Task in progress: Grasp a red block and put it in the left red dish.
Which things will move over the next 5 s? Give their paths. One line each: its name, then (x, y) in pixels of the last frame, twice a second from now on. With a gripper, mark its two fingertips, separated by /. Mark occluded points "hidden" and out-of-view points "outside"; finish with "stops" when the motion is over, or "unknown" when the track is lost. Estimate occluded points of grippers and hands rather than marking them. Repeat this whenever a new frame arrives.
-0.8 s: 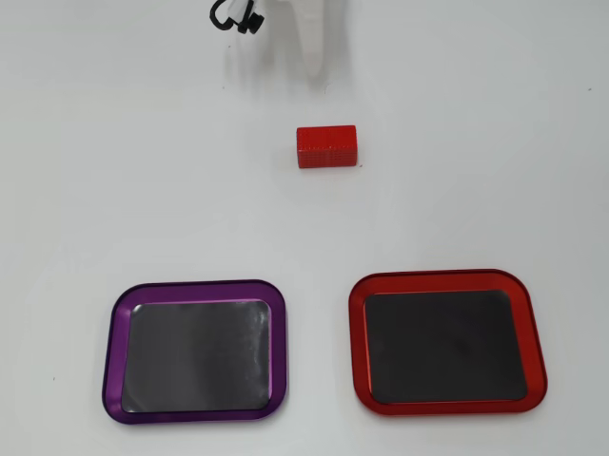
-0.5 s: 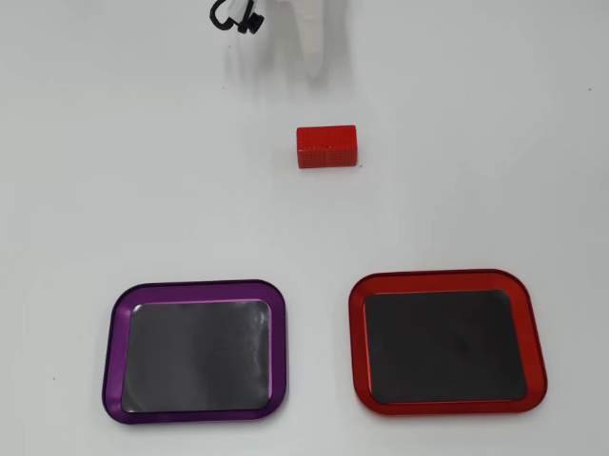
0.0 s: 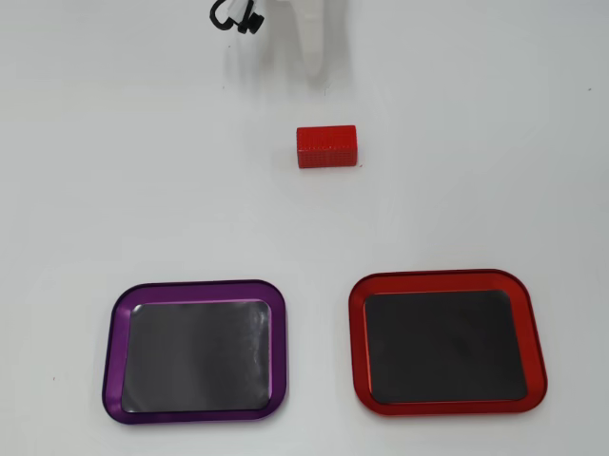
red block: (326, 146) (326, 146) (326, 146) (326, 146) (326, 146) (328, 140) (342, 142) (409, 173) (463, 210) (470, 268) (477, 326)
white robot gripper: (313, 77)/(313, 73) (313, 51)/(314, 62) (320, 118)/(319, 92) (325, 163)/(322, 117) (329, 195)/(325, 139) (330, 177)/(327, 137) (344, 168)/(341, 141) (416, 196)/(406, 169) (474, 226)/(457, 200) (479, 271)/(454, 240) (483, 315)/(452, 281)

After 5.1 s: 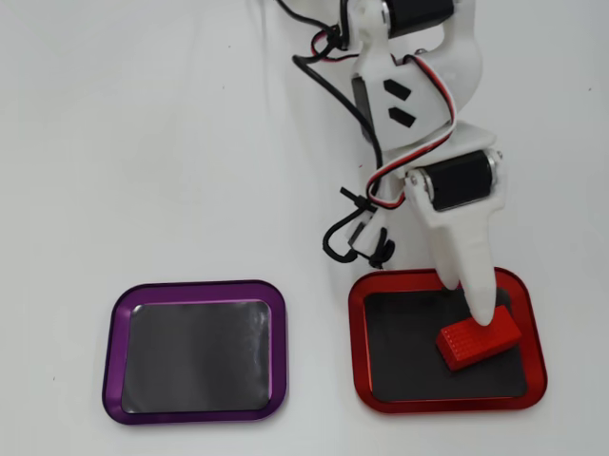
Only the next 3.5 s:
white robot gripper: (484, 324)/(451, 289) outside outside outside (307, 87)/(306, 82) (307, 85)/(306, 80) (307, 82)/(306, 78) (306, 80)/(306, 76)

